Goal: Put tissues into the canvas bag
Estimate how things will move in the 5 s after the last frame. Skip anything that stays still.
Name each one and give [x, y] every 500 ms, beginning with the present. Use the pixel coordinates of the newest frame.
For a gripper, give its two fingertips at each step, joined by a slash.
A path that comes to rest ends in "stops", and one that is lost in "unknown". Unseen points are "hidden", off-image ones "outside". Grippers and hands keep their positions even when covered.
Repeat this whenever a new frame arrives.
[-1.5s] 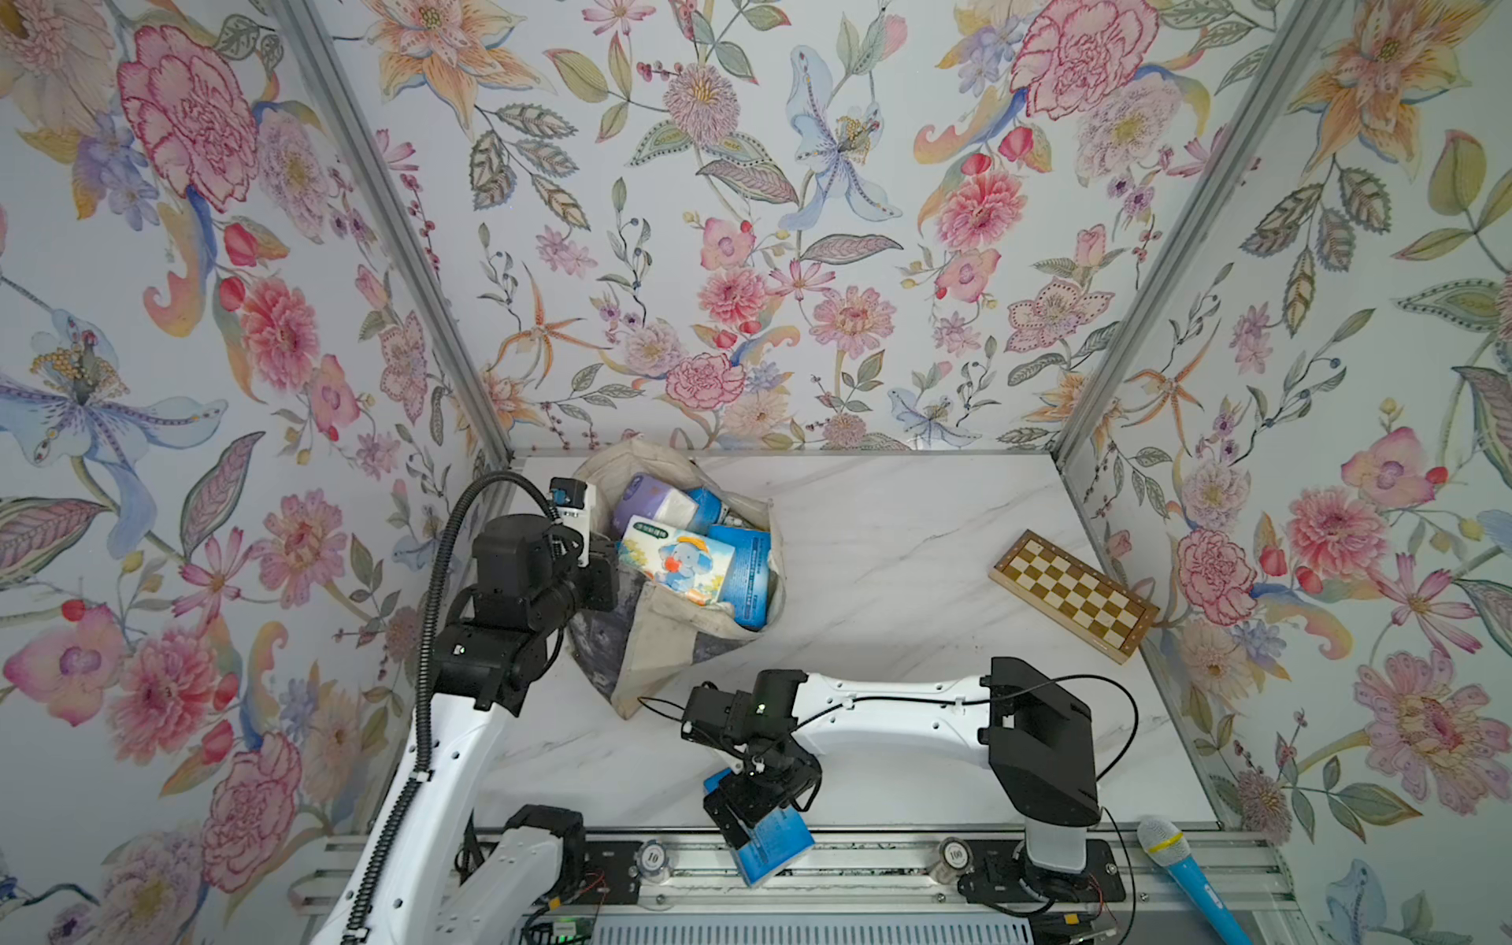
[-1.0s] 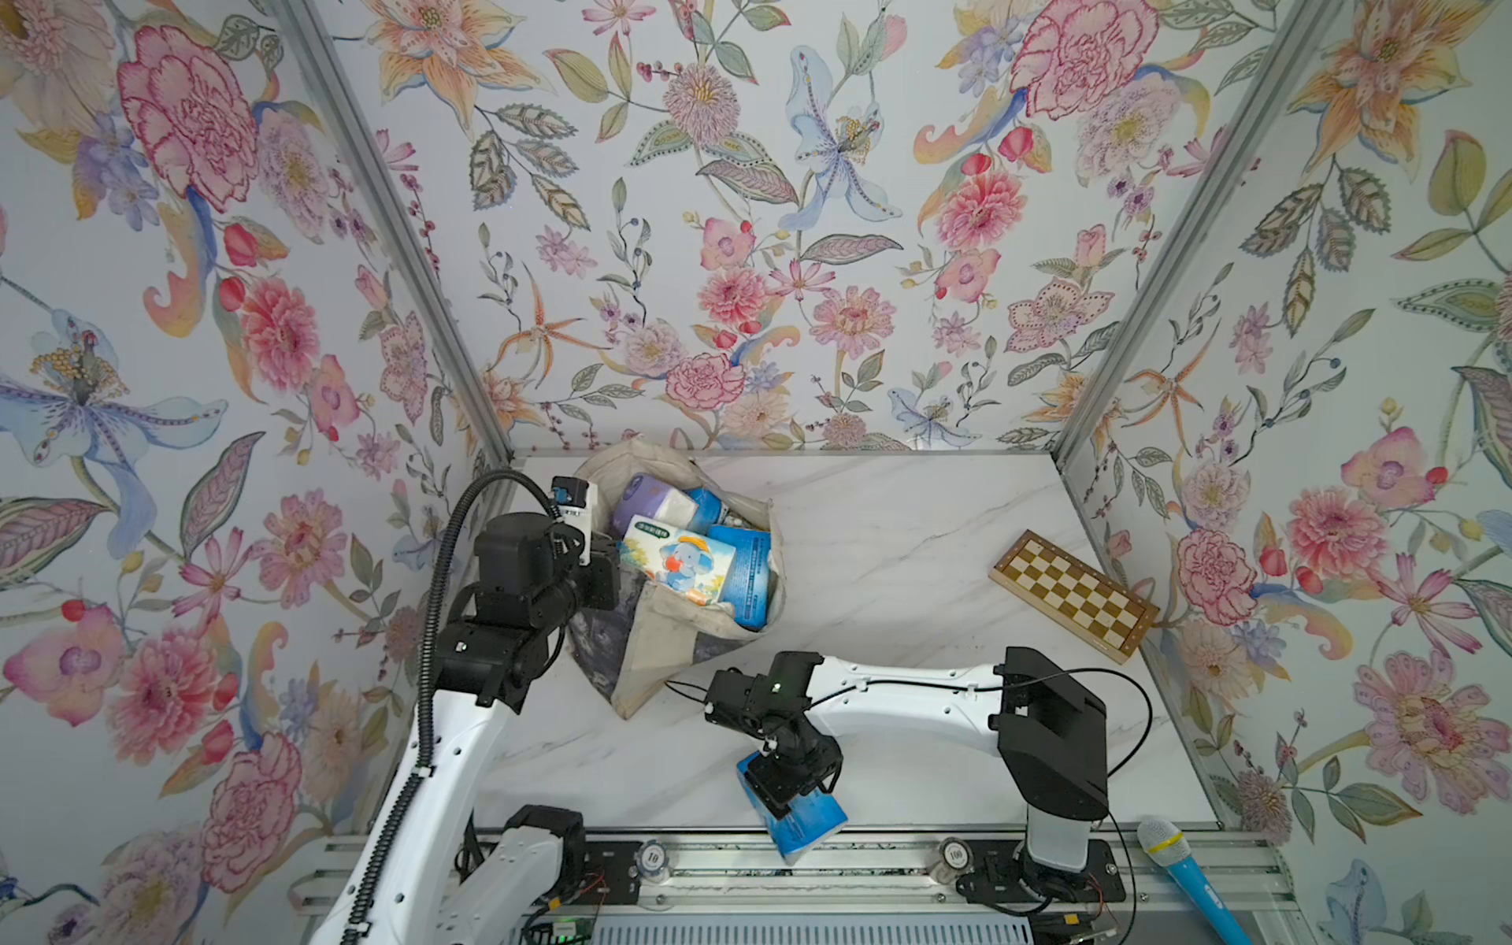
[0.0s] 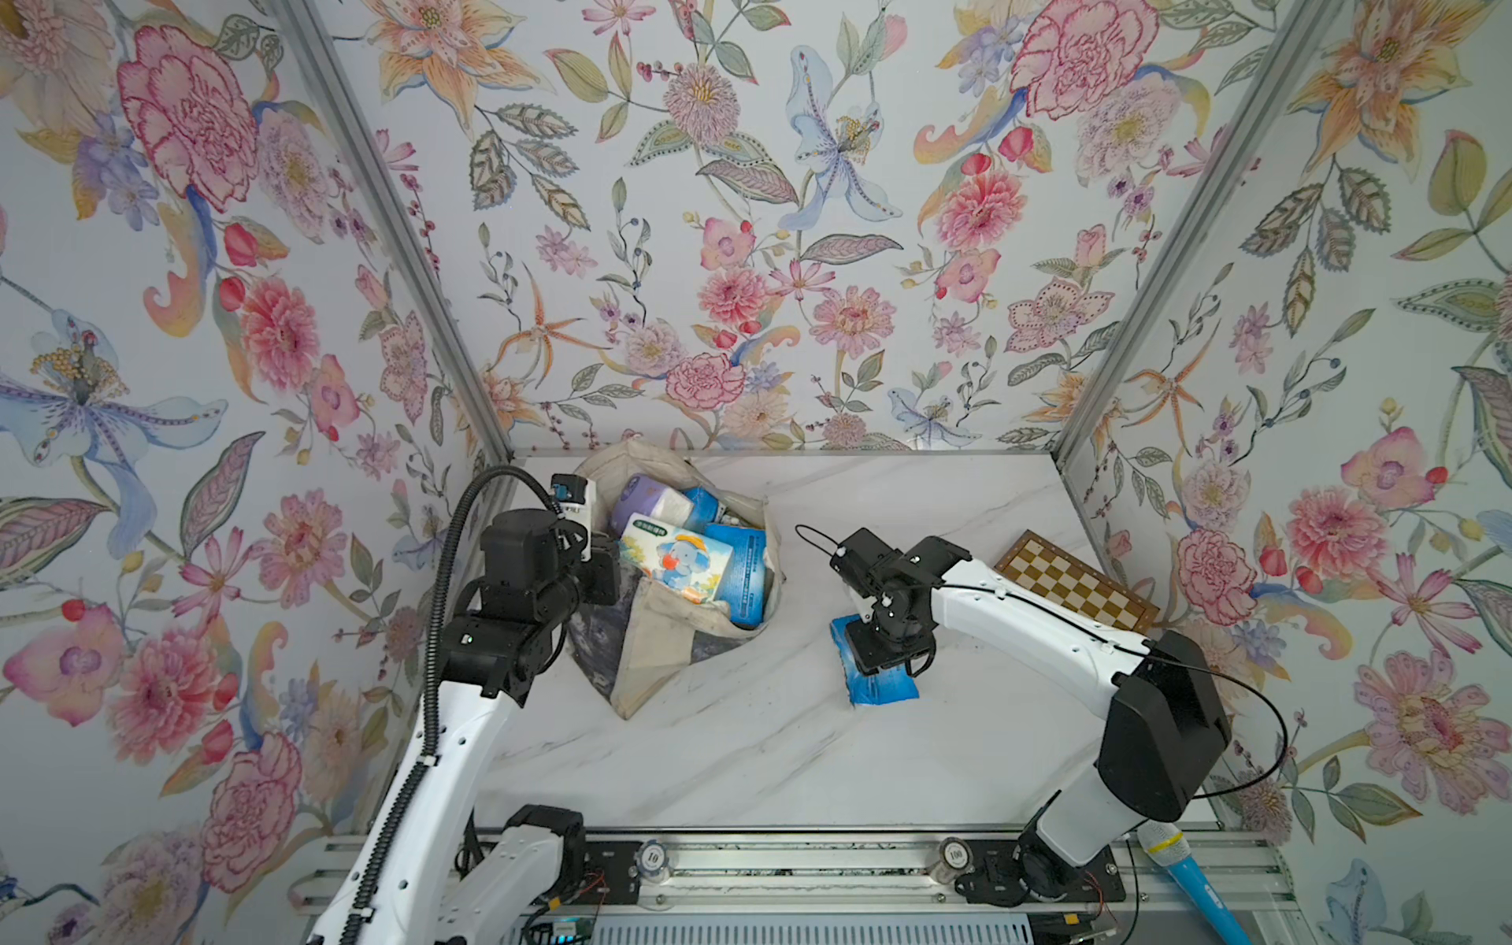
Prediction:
blue and white tissue pack: [874, 657] [856, 568] [838, 479] [784, 420] [663, 427] [626, 458] [638, 465] [654, 472] [673, 475] [698, 481] [703, 477]
beige canvas bag: [669, 574] [669, 574] [669, 574] [669, 574] [669, 574] [670, 573] [678, 569] [688, 567] [700, 569] stops
purple and white tissue pack: [652, 506] [651, 505] [650, 504] [650, 503] [650, 503] [654, 510] hidden hidden hidden [735, 543] [733, 542]
robot's left gripper: [612, 543]/[613, 543] [611, 541]/[612, 541] [610, 539]/[611, 539] [610, 537]/[611, 537] [608, 537]/[609, 537] [606, 540]/[607, 540] [602, 542]/[603, 542] [586, 539]/[587, 539] [578, 533]/[579, 533] stops
robot's right gripper: [861, 668]/[892, 656] [868, 584]/[900, 575] [849, 489]/[880, 478] [773, 429]/[801, 413] [655, 445]/[678, 422] [611, 471]/[627, 452] [627, 490]/[642, 472] [663, 483]/[680, 462] [683, 487]/[698, 459] [708, 500]/[717, 468] [719, 522]/[732, 471]

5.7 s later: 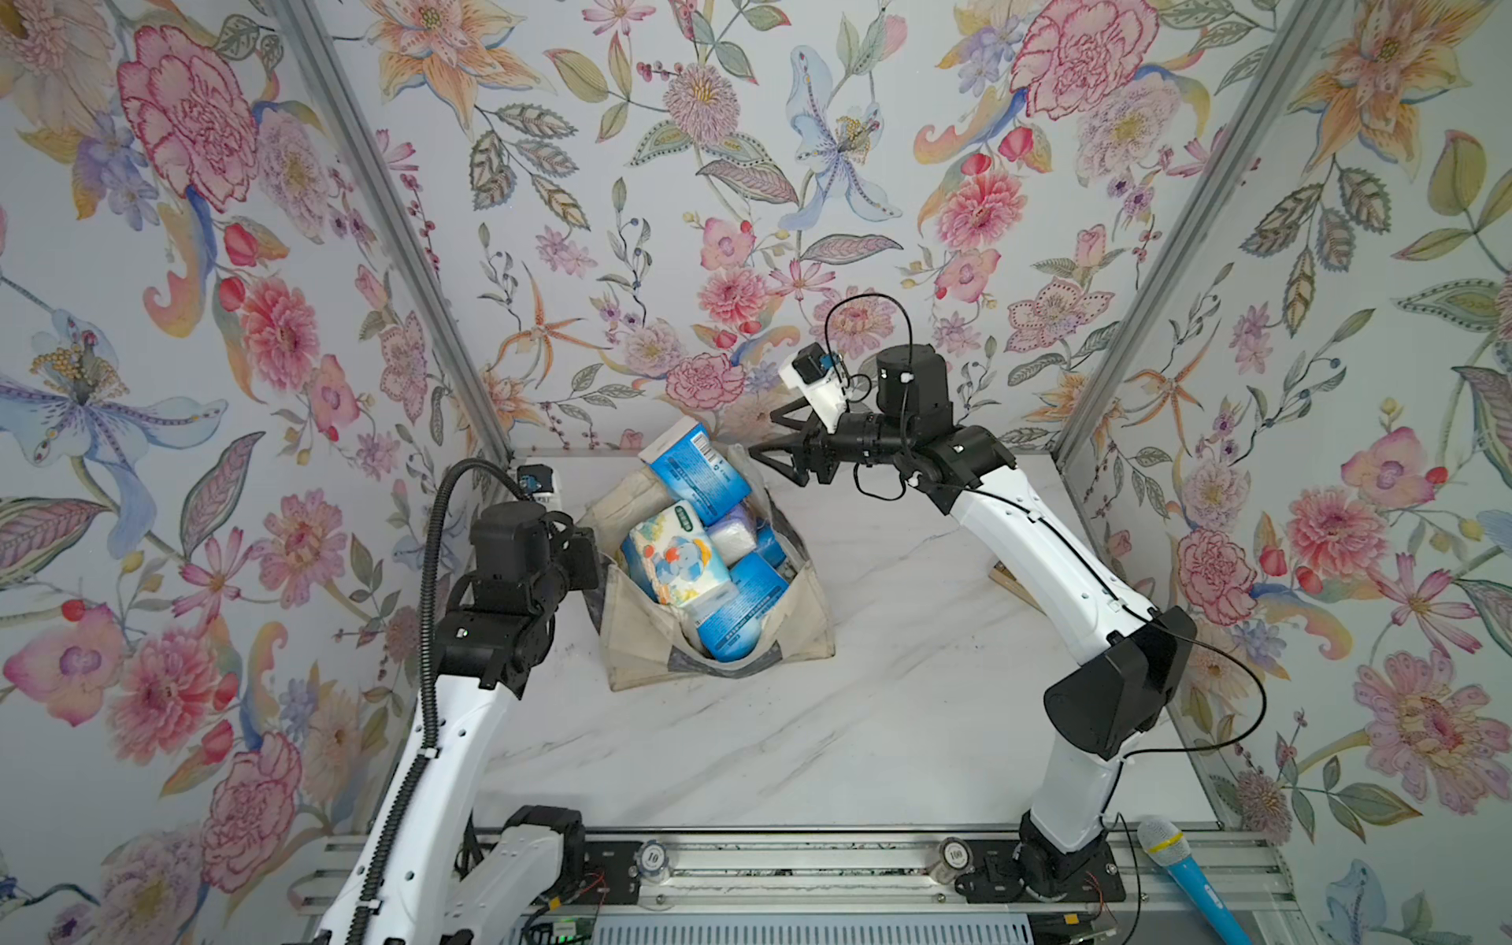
beige canvas bag: [709, 572] [709, 572] [709, 572] [709, 572] [709, 572] [709, 571] [717, 569] [738, 566] stops
bright blue tissue pack: [737, 607] [737, 607] [737, 607] [737, 606] [737, 605] [738, 601] [751, 592] [775, 586] [771, 600] stops
robot's left gripper: [572, 531]/[573, 531] [572, 531]/[573, 531] [575, 530]/[576, 530] [576, 528]/[577, 528] [577, 528]/[578, 528] [578, 526]/[579, 526] [575, 521]/[576, 520] [595, 529]/[595, 529] [584, 513]/[604, 512] [590, 460]/[600, 459] [667, 402]/[673, 402]
robot's right gripper: [750, 451]/[771, 419] [734, 471]/[760, 455] [753, 494]/[778, 479] [756, 496]/[782, 479] [755, 505]/[782, 487] [763, 518]/[768, 515] [817, 505]/[818, 504] [857, 502]/[859, 502] [848, 505]/[850, 504] [837, 510]/[838, 509] [834, 510]/[836, 509]

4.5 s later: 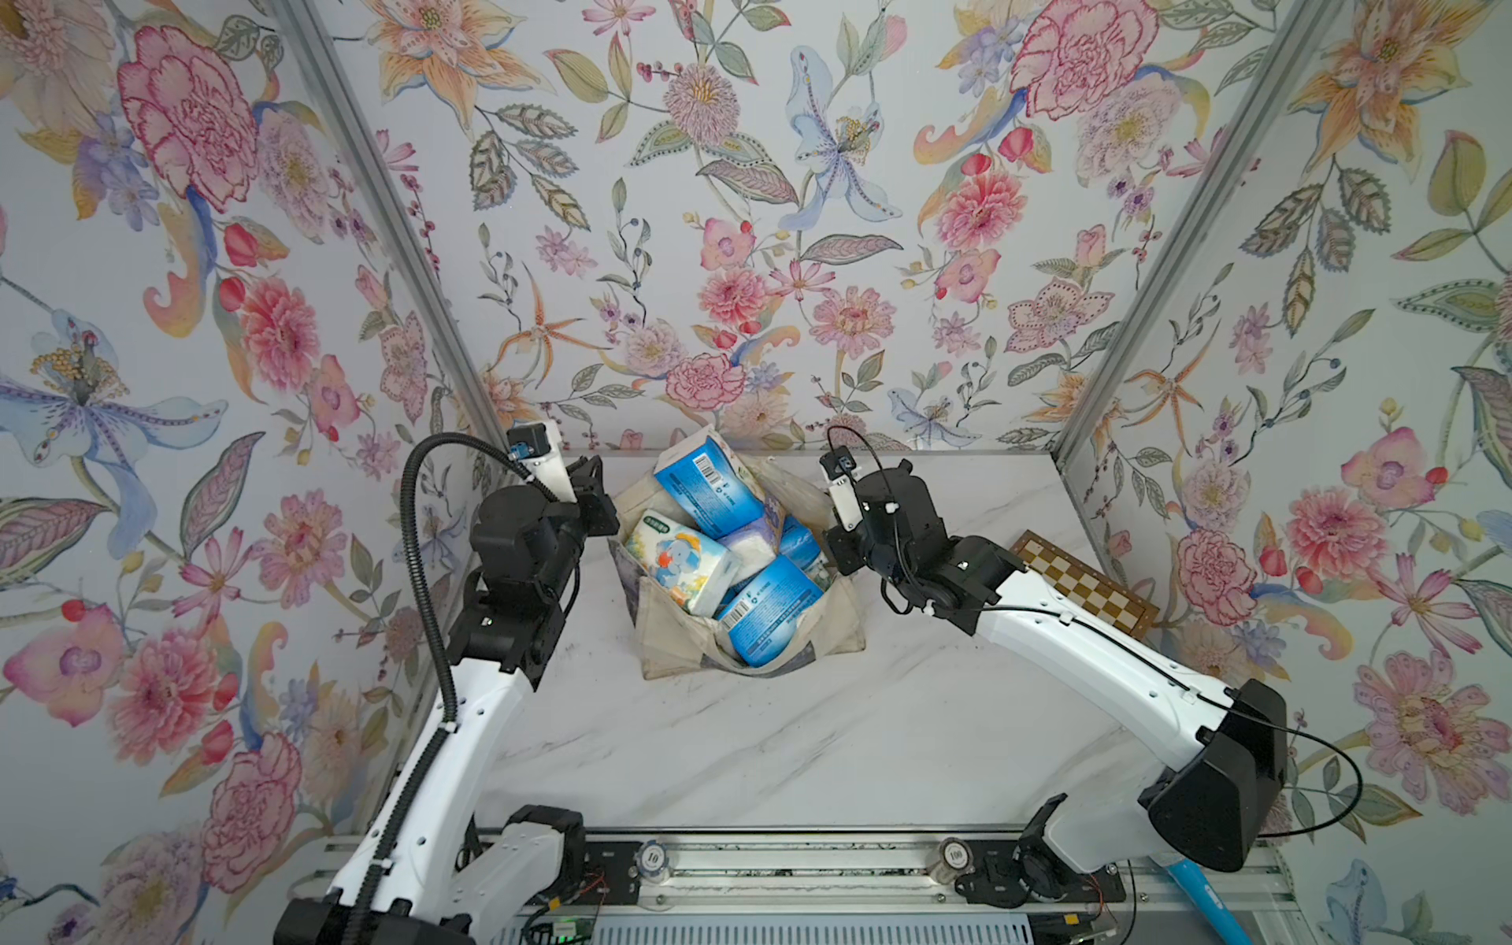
blue and white tissue pack: [711, 484] [716, 488] [720, 492] [721, 498] [716, 508] [717, 511] [725, 501] [745, 484] [751, 473] stops
beige canvas bag: [740, 562] [742, 562] [745, 562] [747, 562] [747, 562] [750, 562] [758, 560] [789, 541] [798, 535] stops
multicoloured tissue pack: [680, 560] [685, 562] [689, 564] [693, 565] [696, 567] [701, 568] [704, 565] [742, 546] [756, 532] stops
bright blue tissue pack: [768, 610] [768, 609] [768, 608] [769, 606] [769, 603] [775, 597] [791, 591] [834, 571] [845, 556] stops
purple and white tissue pack: [749, 546] [753, 546] [756, 546] [759, 541] [760, 532] [761, 528] [768, 524] [800, 507] [808, 495] stops
robot's left gripper: [591, 460]/[600, 459] [667, 402]/[674, 402] [732, 413]/[738, 415] [751, 434]/[751, 434] [726, 483]/[726, 483] [723, 507]/[733, 511] [690, 483]/[716, 490] [649, 488]/[680, 492] [660, 492]/[698, 496] [628, 493]/[670, 496] [564, 517]/[614, 512]
robot's right gripper: [837, 510]/[838, 509] [834, 510]/[836, 509] [833, 506]/[834, 506] [833, 507]/[834, 506] [831, 505]/[833, 504] [836, 500]/[838, 499] [856, 485]/[857, 484] [891, 458]/[893, 457] [867, 434]/[892, 430] [875, 426]/[911, 422] [978, 439]/[1040, 454]

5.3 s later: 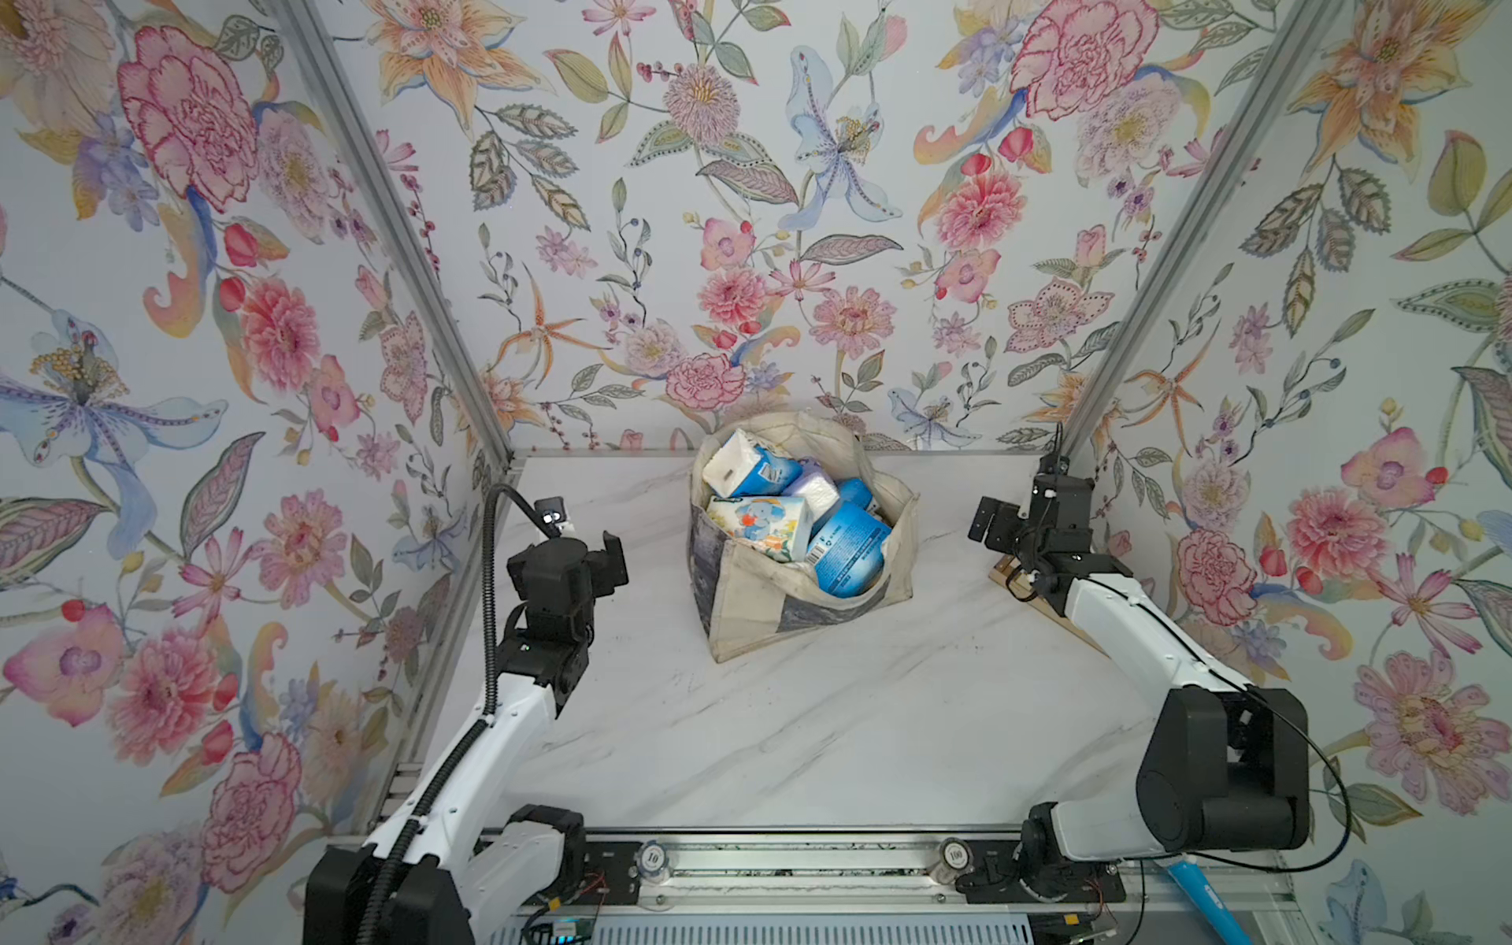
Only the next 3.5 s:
robot's left gripper: [539, 547]/[604, 535] [528, 578]/[590, 567] [530, 579]/[592, 569] [536, 594]/[597, 586] stops
robot's right gripper: [981, 510]/[1040, 526] [972, 534]/[1031, 546] [952, 538]/[1010, 544] [942, 543]/[1002, 544] [971, 550]/[1031, 559] [997, 549]/[1062, 557] [964, 585]/[1024, 587] [967, 577]/[1026, 580]

